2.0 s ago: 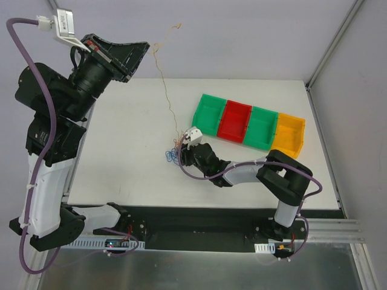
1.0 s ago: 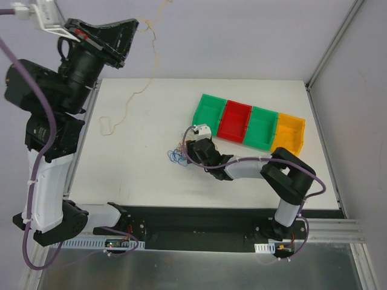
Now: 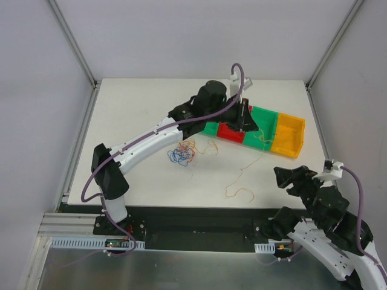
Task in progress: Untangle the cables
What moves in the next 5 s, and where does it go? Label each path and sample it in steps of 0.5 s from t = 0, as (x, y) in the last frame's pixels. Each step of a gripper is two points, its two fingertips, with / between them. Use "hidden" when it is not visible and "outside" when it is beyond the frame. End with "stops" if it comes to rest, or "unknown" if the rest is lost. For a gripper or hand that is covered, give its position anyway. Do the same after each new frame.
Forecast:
yellow cable: (249, 167) (231, 182) (221, 185) (220, 185) (220, 185) (218, 185) (220, 175) (268, 124) (292, 103) (294, 121) (290, 129)
robot's left gripper: (258, 128)/(259, 128) (244, 156)/(244, 156) (226, 153)/(242, 156) (180, 125)/(197, 130) (169, 132)/(187, 139) (166, 130)/(185, 138) (166, 130)/(185, 138) (166, 131)/(185, 139) (169, 133)/(187, 141) (174, 139)/(191, 146) (175, 136)/(192, 143)
robot's right gripper: (276, 168)/(289, 172) (266, 173)/(280, 176) (247, 180)/(261, 182) (229, 191)/(243, 188) (228, 183)/(245, 187) (235, 187)/(242, 193) (237, 171)/(237, 171) (293, 117)/(293, 117) (317, 99)/(317, 99) (314, 117)/(314, 117) (318, 121)/(318, 121)

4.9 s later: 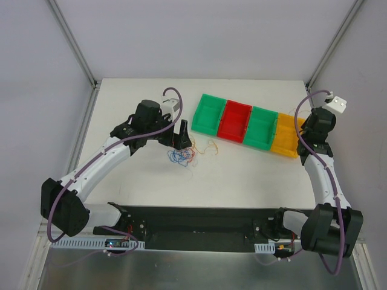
robot's left gripper: (175, 137)/(192, 144) (175, 136)/(192, 143) (175, 136)/(192, 143) (176, 136)/(192, 143) (176, 136)/(192, 143) (175, 137)/(192, 144) (175, 137)/(192, 145) (174, 137)/(191, 144) (173, 147)/(189, 150) (173, 150)/(186, 152) (175, 151)/(178, 152)
robot's right gripper: (317, 120)/(317, 120) (320, 128)/(320, 128) (327, 131)/(327, 131) (308, 122)/(308, 122) (299, 125)/(299, 125) (291, 128)/(292, 128) (286, 124)/(300, 126) (283, 121)/(299, 125) (216, 132)/(227, 132) (199, 149)/(210, 151) (207, 144)/(207, 144)

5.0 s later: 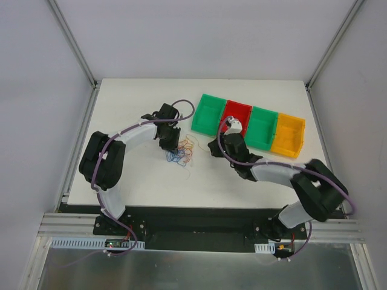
yellow cable: (192, 145) (209, 141) (253, 137) (261, 139) (268, 141) (238, 156) (221, 164) (218, 166) (220, 166) (220, 166) (236, 156)
red cable: (184, 152) (177, 152) (172, 147) (166, 146) (159, 145) stops
blue cable: (177, 156) (169, 152) (161, 150) (156, 149) (151, 149) stops
thin white cable: (187, 166) (177, 163) (169, 159) (165, 156) (160, 154) stops
robot's left gripper: (174, 152)/(177, 152) (168, 147)/(169, 147) (161, 142)/(162, 142) (146, 138)/(147, 138) (141, 133)/(159, 132) (153, 132)/(172, 132) (157, 133)/(175, 133) stops
robot's right gripper: (210, 143)/(210, 143) (273, 126)/(273, 126) (344, 122)/(344, 122) (377, 124)/(377, 124) (343, 109)/(343, 109) (259, 135)/(259, 135) (228, 168)/(228, 168) (215, 166)/(227, 165) (209, 167)/(225, 161) (219, 168)/(219, 168) (241, 143)/(241, 143)

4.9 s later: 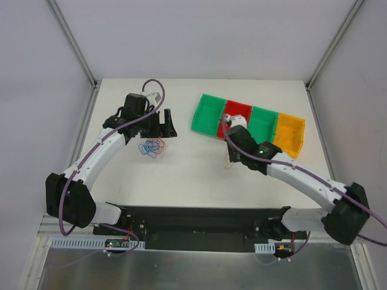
yellow cable: (230, 159) (275, 141) (308, 126) (292, 132) (289, 134) (289, 134) hidden (289, 134) stops
robot's left gripper: (159, 134)/(177, 134) (160, 135)/(177, 135) (163, 138)/(180, 138) (164, 140)/(180, 139) (164, 139)/(180, 139) (164, 139)/(180, 138) (155, 135)/(172, 134) (144, 141)/(158, 134) (148, 143)/(159, 137) (152, 142)/(158, 139) (154, 141)/(155, 141)
robot's right gripper: (234, 151)/(234, 151) (282, 120)/(282, 120) (300, 120)/(300, 120) (285, 129)/(285, 129) (285, 138)/(285, 138) (285, 129)/(294, 135) (242, 123)/(255, 125) (173, 140)/(182, 139) (157, 149)/(163, 148) (159, 154)/(164, 152) (160, 155)/(160, 155)

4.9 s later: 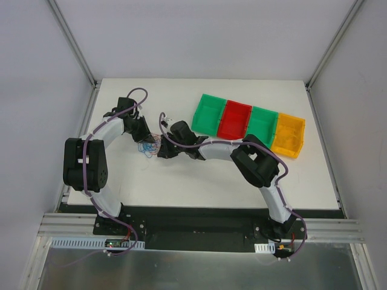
red cable: (155, 144) (162, 141) (161, 134) (149, 125) (136, 126) (136, 124) (147, 124) (155, 131) (161, 136) (170, 146) (174, 145)
blue cable: (148, 148) (161, 150) (173, 149) (174, 144) (158, 146) (155, 146) (165, 147) (166, 150) (165, 152) stops
thin white cable: (152, 156) (176, 152) (196, 148) (203, 147) (201, 151) (197, 152) (189, 154) (185, 156) stops
robot's left gripper: (154, 141)/(155, 140) (151, 137)/(152, 137) (141, 128)/(142, 128) (118, 104)/(119, 104) (79, 103)/(80, 102) (87, 101)/(88, 100) (138, 103)/(139, 103) (144, 111)/(144, 111) (150, 115)/(150, 115) (151, 122)/(164, 118) (166, 137)/(177, 135)
robot's right gripper: (159, 155)/(159, 155) (195, 148)/(195, 148) (229, 142)/(229, 142) (229, 144)/(229, 144) (230, 145)/(230, 145) (230, 146)/(230, 146) (206, 149)/(213, 147) (172, 129)/(183, 121) (151, 130)/(154, 126) (167, 132)/(167, 132) (175, 129)/(175, 129)

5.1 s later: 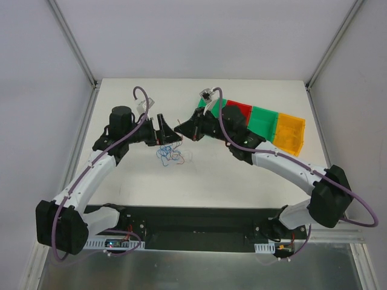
red cable: (175, 145) (182, 143) (206, 133) (217, 127) (212, 130) (220, 132) (228, 130) (235, 135) (235, 143) (233, 152) (232, 160)
blue cable: (168, 153) (173, 153) (184, 162) (193, 166) (199, 168) (205, 165) (209, 163) (171, 151) (168, 155) (166, 159) (165, 164)
thin white cable: (185, 156) (188, 161) (197, 170) (210, 177) (209, 175) (210, 172) (210, 171) (167, 157) hidden hidden hidden
robot's left gripper: (169, 138)/(181, 137) (174, 140)/(186, 135) (163, 151)/(176, 145) (156, 147)/(172, 140) (175, 160)/(190, 163) (197, 160)/(211, 173) (207, 165)/(208, 166) (161, 150)/(162, 150) (144, 152)/(146, 151) (161, 155)/(174, 153) (178, 159)/(192, 165)
robot's right gripper: (175, 129)/(175, 129) (180, 127)/(180, 127) (218, 112)/(218, 112) (230, 92)/(230, 92) (216, 99)/(216, 99) (222, 99)/(222, 99) (228, 100)/(228, 100) (269, 101)/(269, 101) (264, 108)/(264, 108) (244, 127)/(244, 127) (253, 129)/(253, 129)

